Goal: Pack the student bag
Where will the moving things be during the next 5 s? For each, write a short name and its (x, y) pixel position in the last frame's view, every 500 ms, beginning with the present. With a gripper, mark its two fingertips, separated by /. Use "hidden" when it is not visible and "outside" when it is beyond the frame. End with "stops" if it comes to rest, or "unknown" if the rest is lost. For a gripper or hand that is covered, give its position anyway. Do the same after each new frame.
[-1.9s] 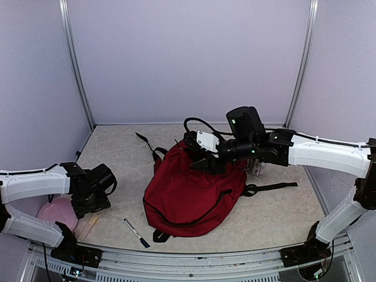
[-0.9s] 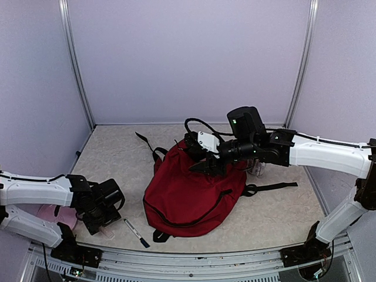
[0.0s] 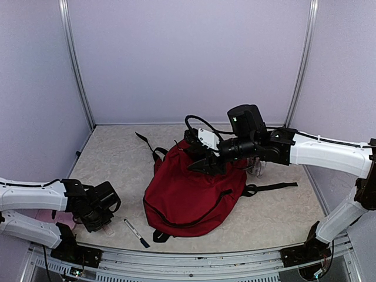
pink and yellow highlighter: (103, 226) (127, 154) (161, 144) (173, 141) (173, 143) hidden hidden hidden hidden hidden hidden
robot's left gripper: (102, 224)/(106, 221) (127, 160)/(134, 158) (162, 142)/(169, 143) (169, 141)/(176, 143) (152, 147)/(176, 154) (145, 182)/(163, 184) (156, 189)/(160, 190) (149, 183)/(157, 184) (121, 203)/(139, 199) (123, 231)/(141, 229) (123, 227)/(132, 226)
robot's right gripper: (187, 169)/(188, 152) (184, 138)/(187, 126) (171, 132)/(173, 117) (164, 132)/(164, 130) (176, 142)/(177, 139) (186, 158)/(187, 154) (195, 153)/(194, 150) (198, 162)/(198, 147) (191, 153)/(196, 138) (190, 162)/(194, 149) (190, 163)/(195, 149)

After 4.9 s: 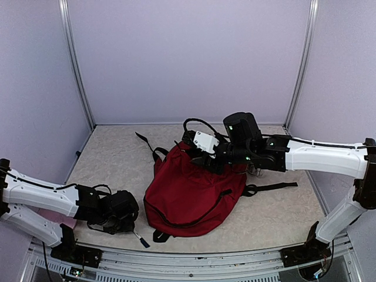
white marker with dark cap: (136, 233) (122, 237) (122, 219) (122, 217) (122, 215) (132, 183) (150, 144) (164, 139) (167, 139) hidden hidden
robot's left gripper: (125, 227)/(134, 226) (124, 224)/(127, 225) (123, 205)/(127, 205) (119, 219)/(130, 220) (123, 211)/(125, 211) (125, 184)/(128, 184) (149, 138)/(151, 139) (163, 140)/(165, 141) (140, 155)/(161, 159) (149, 187)/(164, 189) (160, 188)/(161, 188)
robot's right gripper: (190, 163)/(195, 149) (190, 163)/(194, 149) (191, 164)/(195, 149) (191, 162)/(195, 147) (191, 162)/(195, 148) (184, 154)/(189, 138) (165, 130)/(165, 115) (160, 130)/(160, 130) (173, 129)/(173, 129) (192, 155)/(192, 155) (203, 159)/(204, 150)

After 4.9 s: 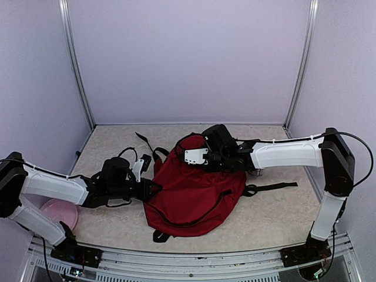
red backpack: (195, 187) (188, 193) (184, 200) (187, 199) (190, 196) (189, 184) stops
pink and yellow highlighter: hidden hidden (189, 175) (192, 175) (191, 173) (180, 162) (180, 160) hidden hidden hidden hidden
white marker with dark cap: hidden hidden (184, 171) (186, 171) (185, 170) (176, 161) (176, 159) hidden hidden hidden hidden
robot's left gripper: (161, 188)/(161, 188) (154, 195)/(155, 196) (147, 206)/(149, 207) (168, 194)/(180, 204) (160, 171)/(175, 178) (130, 167)/(147, 166) (134, 173)/(144, 168) (138, 174)/(146, 167) (147, 171)/(149, 169) (149, 168)/(149, 168) (147, 167)/(147, 167)
robot's right gripper: (203, 156)/(204, 152) (190, 167)/(192, 154) (189, 164)/(206, 150) (218, 171)/(234, 170) (215, 172)/(224, 173) (199, 137)/(202, 137) (184, 129)/(190, 124) (151, 170)/(153, 160) (154, 165)/(155, 154) (158, 165)/(158, 161) (162, 160)/(162, 160)

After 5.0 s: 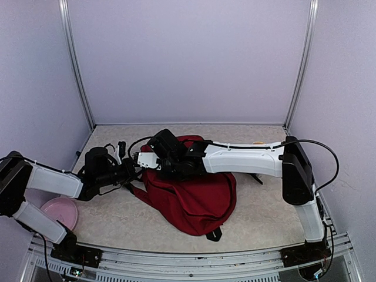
red backpack: (189, 183) (190, 183) (189, 183) (189, 184) (190, 183) (190, 183) (190, 184) (188, 185) (181, 187) (176, 194) (176, 196)
robot's left gripper: (147, 167)/(147, 167) (146, 168)/(147, 168) (142, 171)/(142, 171) (142, 169)/(154, 172) (161, 156)/(171, 166) (169, 163)/(170, 164) (165, 167)/(166, 168) (159, 169)/(160, 170) (146, 158)/(147, 159) (144, 161)/(151, 166) (124, 125)/(143, 131)
robot's right gripper: (161, 161)/(161, 161) (180, 155)/(180, 155) (185, 152)/(185, 152) (178, 141)/(178, 141) (173, 139)/(173, 139) (175, 141)/(175, 141) (206, 136)/(206, 136) (219, 157)/(219, 157) (211, 156)/(211, 156) (214, 162)/(217, 161) (246, 120)/(263, 120)

